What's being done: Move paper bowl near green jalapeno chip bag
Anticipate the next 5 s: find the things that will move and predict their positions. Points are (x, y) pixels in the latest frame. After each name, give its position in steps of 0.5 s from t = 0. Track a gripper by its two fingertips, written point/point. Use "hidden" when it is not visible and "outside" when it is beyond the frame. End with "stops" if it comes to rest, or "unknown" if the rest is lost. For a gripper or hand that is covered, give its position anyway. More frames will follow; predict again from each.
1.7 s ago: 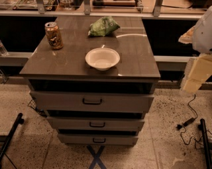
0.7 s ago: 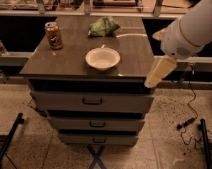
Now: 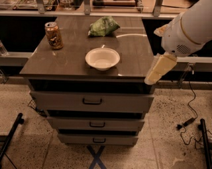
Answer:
robot gripper: (154, 32)/(147, 83) (147, 28)/(143, 80) (140, 18)/(137, 71) (138, 17)/(138, 69) (143, 12)/(140, 64) (148, 8)/(141, 59) (145, 9)/(139, 59) (136, 13)/(133, 61) (124, 21)/(129, 65) (122, 21)/(128, 64) (121, 20)/(127, 64)

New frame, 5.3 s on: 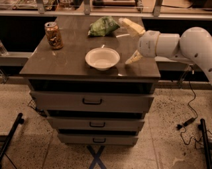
white paper bowl: (103, 59) (103, 59) (103, 59) (102, 59) (100, 58) (100, 58) (98, 58) (96, 56) (96, 54) (99, 51) (108, 47)
robot gripper: (120, 20)/(126, 63) (117, 23)/(122, 63) (114, 27)/(119, 62) (111, 30)/(115, 62) (108, 35)/(113, 62) (106, 40)/(111, 64) (106, 48)/(110, 61) (108, 54)/(109, 59) (109, 54)/(110, 57) (113, 51)/(114, 54) (121, 45)/(122, 48)

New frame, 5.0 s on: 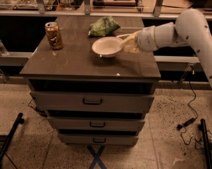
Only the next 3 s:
white paper bowl: (108, 47) (120, 39) (126, 35) (128, 34) (129, 37) stops
robot gripper: (121, 45)/(122, 48) (131, 38)/(132, 41) (136, 34)/(137, 37) (137, 33)/(139, 38) (135, 32)/(139, 43) (136, 17)/(145, 48) (145, 6)/(152, 45)

